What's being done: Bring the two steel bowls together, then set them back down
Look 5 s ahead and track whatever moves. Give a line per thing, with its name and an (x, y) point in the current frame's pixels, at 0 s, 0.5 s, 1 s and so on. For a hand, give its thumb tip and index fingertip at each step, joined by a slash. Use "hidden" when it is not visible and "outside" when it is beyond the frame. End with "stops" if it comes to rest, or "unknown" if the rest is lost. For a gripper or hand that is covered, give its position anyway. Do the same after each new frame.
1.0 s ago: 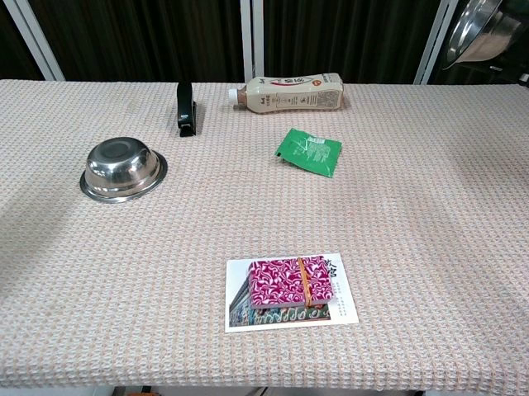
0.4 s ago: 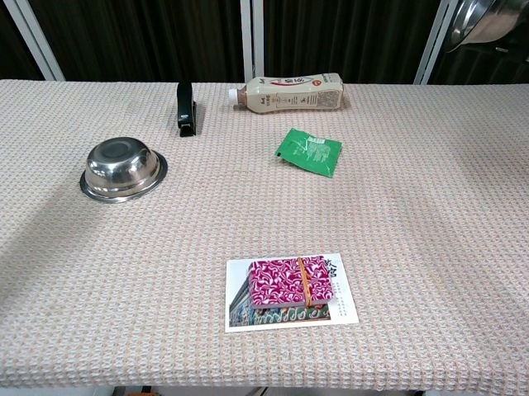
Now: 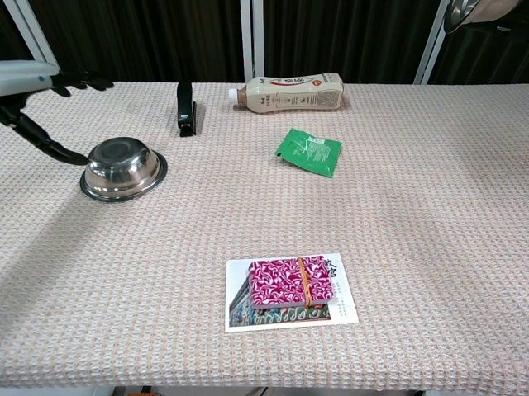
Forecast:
steel bowl: (123, 170) (123, 170) (126, 167) (139, 117) (135, 20) (198, 2) (246, 14) (224, 4) (222, 4) (222, 4) (242, 10)
steel bowl: (479, 1) (485, 0) (493, 0) (471, 14) (406, 35) (320, 26) (277, 12) (287, 9) (291, 11) (295, 13) (275, 13)
left hand: (87, 162)/(112, 85) (118, 186)/(146, 124) (112, 187)/(144, 137) (128, 137)/(140, 82) (128, 7)/(124, 0) (192, 0)/(186, 0) (258, 9)/(236, 0) (227, 0)/(214, 0) (225, 0)/(212, 0) (224, 0)/(212, 0) (251, 1)/(232, 0)
right hand: (498, 0)/(512, 0) (504, 0)/(519, 0) (512, 0)/(527, 0) (492, 0)/(507, 0) (414, 14)/(438, 8) (326, 0)/(347, 0) (293, 0)/(302, 0) (303, 0)/(313, 0) (308, 0)/(317, 0) (312, 0)/(321, 0) (291, 0)/(300, 0)

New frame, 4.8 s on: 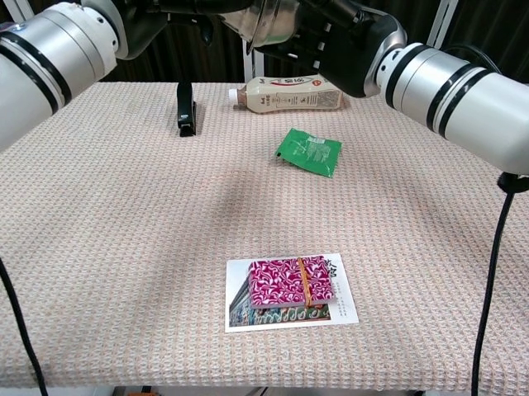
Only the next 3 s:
steel bowl: (242, 11) (242, 9) (196, 14) (89, 83) (47, 140) (66, 158) (66, 158)
steel bowl: (274, 14) (275, 10) (320, 14) (430, 90) (495, 154) (498, 184) (492, 194)
left hand: (251, 2)/(232, 0) (251, 1)/(232, 0) (200, 10)/(190, 0) (71, 91)/(93, 55) (2, 141)/(41, 76) (5, 144)/(41, 62) outside
right hand: (291, 0)/(300, 0) (293, 0)/(301, 0) (335, 0)/(347, 0) (448, 102)/(430, 61) (519, 175)/(486, 106) (527, 186)/(501, 114) outside

